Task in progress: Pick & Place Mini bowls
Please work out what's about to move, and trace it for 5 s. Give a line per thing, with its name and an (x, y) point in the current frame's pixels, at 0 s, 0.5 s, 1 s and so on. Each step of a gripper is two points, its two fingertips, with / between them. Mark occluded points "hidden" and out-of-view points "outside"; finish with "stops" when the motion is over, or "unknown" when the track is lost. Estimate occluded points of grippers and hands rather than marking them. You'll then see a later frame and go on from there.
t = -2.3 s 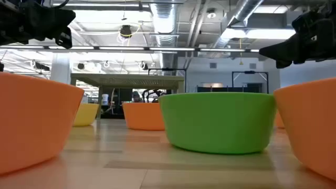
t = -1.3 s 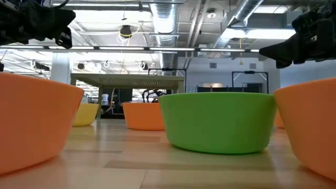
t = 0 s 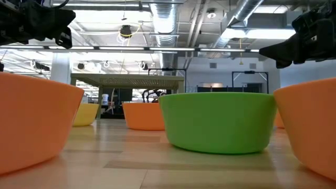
robot's left gripper: (74, 15)/(74, 15) (74, 15)/(74, 15) (74, 15)/(73, 15) (74, 15)/(74, 15) (74, 15)/(74, 15) (74, 15)/(74, 15) (74, 15)/(74, 15) (76, 16)/(76, 16) (86, 29)/(85, 28) (91, 34)/(90, 32) (105, 14)/(105, 12)

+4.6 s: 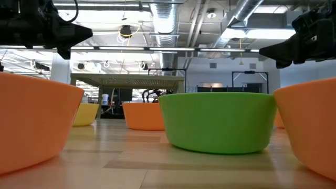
robot's left gripper: (92, 34)/(91, 32) (112, 19)/(112, 17) (122, 23)/(121, 21) (121, 21)/(120, 19) (121, 21)/(120, 19) (121, 21)/(120, 19) (120, 26)/(119, 23) (113, 41)/(111, 37) (114, 41)/(111, 37) (114, 40)/(112, 35) (116, 37)/(114, 32)
robot's right gripper: (259, 52)/(259, 52) (259, 52)/(259, 52) (259, 52)/(259, 52) (259, 52)/(259, 52) (259, 52)/(259, 52) (259, 52)/(259, 52) (259, 52)/(259, 52) (258, 53)/(257, 53) (258, 53)/(257, 53) (262, 22)/(261, 23) outside

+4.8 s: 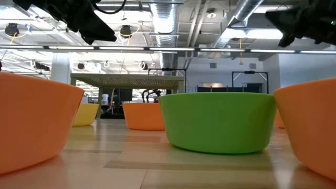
yellow mini bowl: hidden hidden hidden hidden hidden hidden (189, 50) (172, 43) (169, 53) (166, 63) (164, 69)
robot's left gripper: (115, 39)/(113, 34) (118, 36)/(116, 31) (116, 25)/(114, 21) stops
robot's right gripper: (266, 10)/(266, 11) outside (224, 47)/(223, 52) (224, 95)/(225, 97) (230, 119)/(230, 119) (225, 104)/(225, 104) (185, 42)/(185, 42) (177, 53)/(177, 53) (174, 72)/(174, 72) (172, 74)/(173, 74) (170, 70)/(173, 71)

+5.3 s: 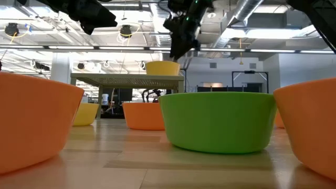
orange mini bowl: (146, 116) (146, 116) (146, 116) (146, 116) (146, 116) (146, 116) (144, 103) (136, 40) (123, 43) (121, 65) (128, 69)
robot's left gripper: (116, 24)/(114, 19) (116, 46)/(111, 41) (125, 53)/(115, 48) (123, 49)/(108, 44) (133, 68)/(117, 64) (140, 105)/(130, 107) (138, 103)/(137, 103) (123, 23)/(122, 23) (118, 36)/(118, 36) (120, 58)/(120, 58) (126, 64)/(126, 64)
robot's right gripper: (171, 56)/(175, 58) (192, 37)/(194, 39) outside/(207, 0) (240, 39)/(241, 42) (236, 33)/(234, 37) (237, 32)/(234, 36) (237, 32)/(234, 36) (237, 32)/(234, 36) (234, 28)/(232, 32) stops

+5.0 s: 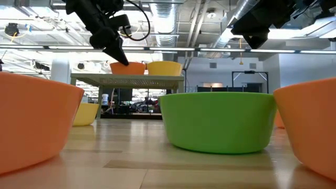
green mini bowl: hidden hidden hidden hidden hidden hidden (47, 97) (55, 59) (68, 40) (79, 51) (90, 63)
robot's left gripper: (126, 64)/(126, 64) (127, 63)/(126, 63) (119, 29)/(117, 27) (55, 45)/(46, 37) (67, 84)/(55, 82) (67, 101)/(54, 100) (61, 104)/(60, 104) (76, 43)/(76, 42) (85, 39)/(85, 39) (88, 53)/(88, 53) (92, 65)/(92, 65)

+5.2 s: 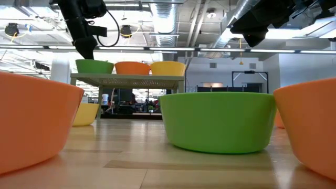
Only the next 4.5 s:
yellow mini bowl: hidden hidden hidden hidden hidden hidden hidden (232, 98) (209, 44) (181, 28)
robot's left gripper: (92, 65)/(92, 65) (95, 63)/(95, 64) (102, 29)/(101, 26) (93, 46)/(89, 42) (117, 43)/(116, 40) (123, 39)/(121, 37) stops
robot's right gripper: (234, 26)/(231, 30) (234, 26)/(231, 29) (213, 4)/(211, 7) (198, 44)/(199, 48) (217, 84)/(221, 85) (230, 103)/(235, 103) (230, 122)/(233, 122) (225, 108)/(225, 108) (205, 42)/(205, 42) (171, 29)/(171, 29)

